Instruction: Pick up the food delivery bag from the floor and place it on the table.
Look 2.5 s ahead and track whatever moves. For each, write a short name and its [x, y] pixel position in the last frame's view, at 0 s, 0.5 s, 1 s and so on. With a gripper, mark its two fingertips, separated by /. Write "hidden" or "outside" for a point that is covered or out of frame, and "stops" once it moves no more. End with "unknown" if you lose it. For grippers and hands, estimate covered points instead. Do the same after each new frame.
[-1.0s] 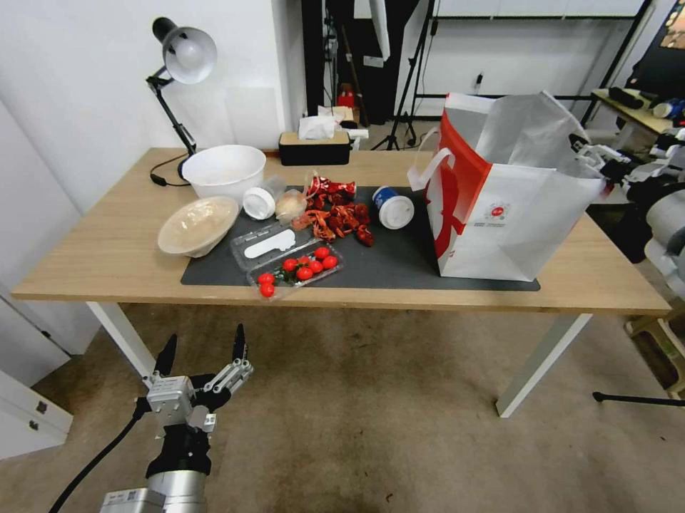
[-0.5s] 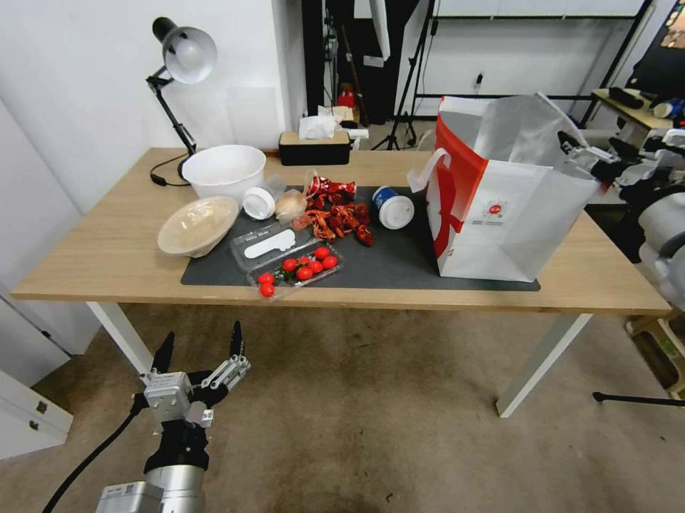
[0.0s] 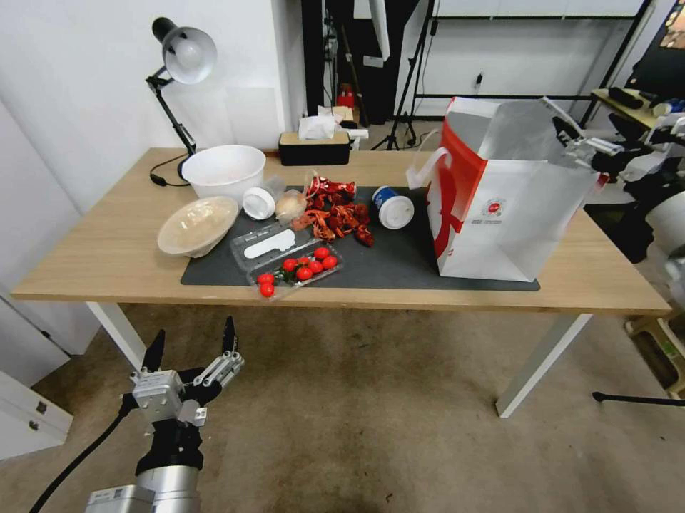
robot's left gripper: [169, 331]/[233, 319] [157, 324]/[225, 312] [152, 316]/[222, 306] [165, 318]/[233, 311] [189, 325]/[251, 322] [201, 330]/[261, 329]
robot's right gripper: [616, 115]/[562, 116] [570, 143]/[515, 150] [558, 160]/[495, 171] [557, 242]/[495, 249] [551, 292]/[495, 296] [542, 298]/[488, 301]

